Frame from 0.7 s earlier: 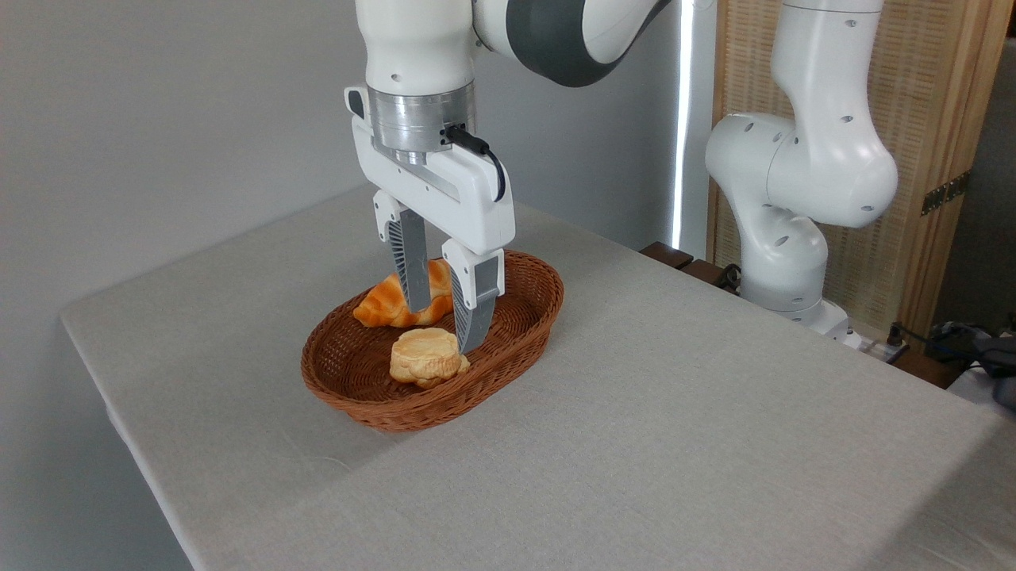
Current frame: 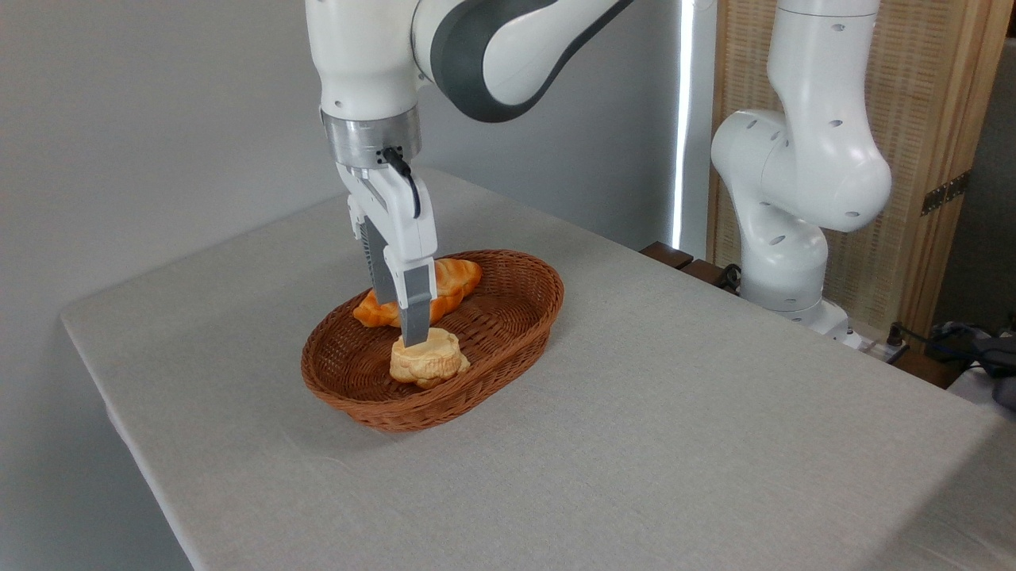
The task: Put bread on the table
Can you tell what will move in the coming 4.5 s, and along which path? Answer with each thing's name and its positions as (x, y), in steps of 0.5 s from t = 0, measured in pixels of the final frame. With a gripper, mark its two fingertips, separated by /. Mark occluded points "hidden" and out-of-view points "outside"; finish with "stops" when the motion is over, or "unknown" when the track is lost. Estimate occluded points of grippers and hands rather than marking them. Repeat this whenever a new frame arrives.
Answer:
round pale bread roll: (429, 357) (429, 357) (429, 357) (428, 357) (427, 358) (420, 354) (416, 353) (451, 386) (505, 471) (465, 479)
robot gripper: (386, 305)/(414, 346) (404, 319)/(423, 362) (411, 329)/(426, 371) (412, 334)/(425, 371) (414, 338)/(424, 369) (407, 335)/(418, 363) (401, 332)/(416, 362) (422, 354)/(452, 389) (452, 390)/(500, 433) (443, 382)/(492, 427)

